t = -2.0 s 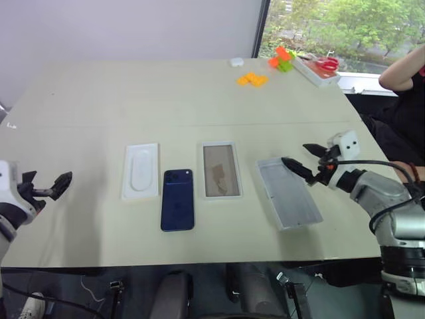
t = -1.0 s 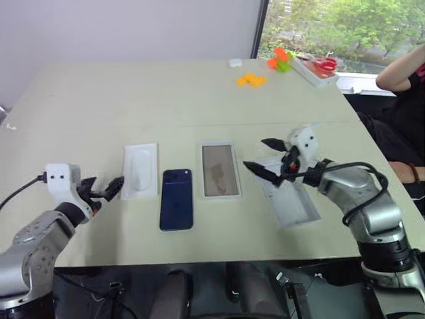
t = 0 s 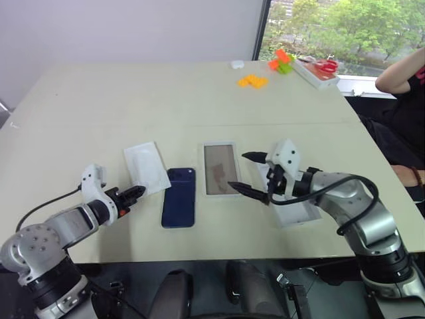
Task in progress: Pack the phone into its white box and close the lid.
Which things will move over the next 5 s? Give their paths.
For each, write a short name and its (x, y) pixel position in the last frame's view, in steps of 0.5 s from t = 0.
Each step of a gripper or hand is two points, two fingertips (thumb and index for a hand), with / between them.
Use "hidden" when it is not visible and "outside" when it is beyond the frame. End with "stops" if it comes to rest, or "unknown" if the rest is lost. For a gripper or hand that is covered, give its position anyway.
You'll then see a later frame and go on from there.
white tray insert: (147, 169) (133, 152) (212, 144) (216, 152) (219, 159) (221, 164) stops
left gripper: (145, 188)/(141, 191) (127, 174)/(126, 177) (202, 166)/(199, 169) (206, 171)/(204, 174) (211, 176)/(208, 179) (215, 178)/(211, 182) (224, 175)/(207, 184) (170, 159)/(146, 157) (161, 201)/(142, 184) (162, 216)/(147, 193) (145, 206)/(123, 197)
right gripper: (227, 182)/(241, 155) (225, 183)/(239, 155) (227, 179)/(240, 150) (231, 179)/(245, 151) (236, 178)/(250, 152) (238, 178)/(253, 152) (238, 178)/(254, 152) (237, 167)/(250, 147) (225, 162)/(228, 155) (220, 165)/(220, 161) (208, 171)/(209, 168)

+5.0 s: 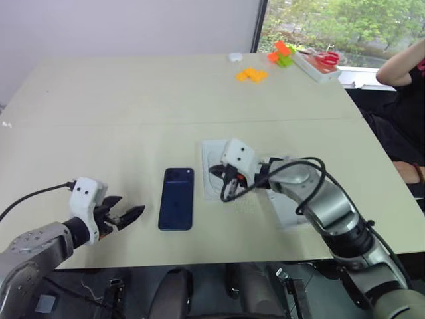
dark blue phone: (179, 197) (179, 197) (179, 196) (177, 196) (176, 194) (177, 192) (177, 191) (177, 186) (175, 186) (171, 188) (171, 184)
left gripper: (145, 206)/(123, 197) (160, 208)/(143, 207) (166, 205)/(153, 207) (176, 203)/(160, 208) (179, 201)/(162, 207) (180, 199)/(164, 205) (182, 197)/(166, 203) (191, 193)/(173, 200) (188, 194)/(172, 200) (182, 194)/(166, 200) (175, 192)/(164, 197)
right gripper: (208, 171)/(209, 168) (197, 203)/(199, 201) (195, 202)/(196, 200) (192, 201)/(194, 199) (192, 200)/(193, 197) (192, 198)/(194, 195) (192, 196)/(193, 194) (190, 195)/(191, 192) (185, 197)/(187, 194) (187, 196)/(189, 193) (197, 193)/(198, 190)

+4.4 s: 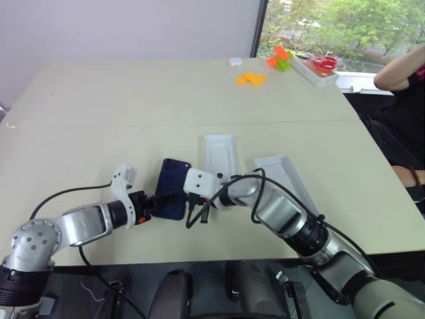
dark blue phone: (171, 189) (171, 185) (171, 181) (166, 165) (209, 148) (222, 158) (223, 158) (224, 158) (224, 161) stops
left gripper: (184, 194)/(167, 201) (176, 193)/(164, 198) (169, 191)/(162, 195) (159, 177)/(156, 181) (203, 158)/(201, 162) (216, 164)/(214, 168) (217, 165)/(215, 169) (218, 165)/(216, 169) (229, 159)/(213, 172) (213, 162)/(198, 168) (179, 170)/(175, 173)
right gripper: (185, 197)/(187, 194) (195, 193)/(196, 191) (205, 190)/(206, 188) (214, 183)/(215, 180) (240, 171)/(242, 169) (256, 171)/(258, 169) (254, 174)/(256, 172) (252, 177)/(254, 175) (251, 178)/(252, 175) (252, 175)/(253, 173) (250, 166)/(252, 164)

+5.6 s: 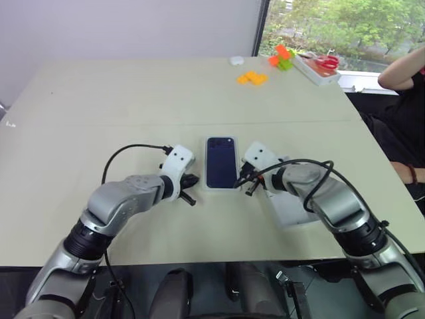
white tray insert: (221, 162) (220, 171) (223, 180) (226, 186) (230, 191) stops
dark blue phone: (221, 162) (220, 171) (223, 180) (226, 186) (230, 191) stops
white box base: (221, 164) (220, 173) (223, 181) (226, 187) (230, 193) stops
white box lid with phone picture: (288, 193) (288, 193) (288, 193) (288, 193) (288, 193) (288, 193) (288, 193) (280, 185) (246, 160) (185, 172) (201, 181)
left gripper: (199, 178)/(197, 181) (210, 194)/(208, 197) (211, 202)/(209, 204) (210, 206)/(208, 208) (210, 210)/(208, 212) (202, 197)/(201, 199) (197, 217)/(195, 219) (194, 220)/(193, 222) (172, 188)/(171, 190) (162, 170)/(161, 172) (190, 171)/(189, 174)
right gripper: (240, 173)/(241, 170) (242, 176)/(243, 173) (245, 187)/(246, 185) (248, 198)/(249, 195) (250, 209)/(252, 206) (258, 192)/(262, 185) (265, 195)/(280, 184) (264, 191)/(267, 190) (233, 157)/(236, 160) (181, 155)/(186, 162) (210, 147)/(225, 160)

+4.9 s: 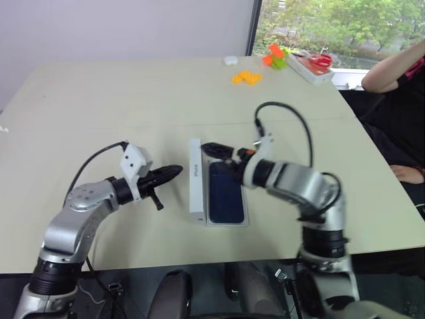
white box lid with phone picture: (197, 181) (218, 183) (219, 183) (221, 182) (230, 185) (232, 189) stops
left gripper: (183, 167)/(181, 170) (221, 185)/(220, 188) (205, 186)/(204, 188) (196, 188)/(195, 190) (210, 197)/(209, 199) (210, 199)/(209, 201) (209, 199)/(208, 201) (209, 200)/(208, 202) (209, 200)/(208, 202) (205, 176)/(203, 179) (220, 169)/(218, 171)
right gripper: (201, 146)/(214, 164) (250, 149)/(270, 146) (250, 161)/(260, 159) (248, 174)/(249, 172) (248, 180)/(250, 177) (251, 187)/(252, 185) (252, 193)/(253, 190) (251, 194)/(253, 191) (253, 196)/(254, 193) (268, 188)/(269, 186) (249, 217)/(250, 214)
person's hand: (392, 165)/(388, 169) outside outside (387, 150)/(384, 154) (395, 163)/(392, 166) (398, 168)/(395, 171) (395, 163)/(392, 166) outside outside outside outside

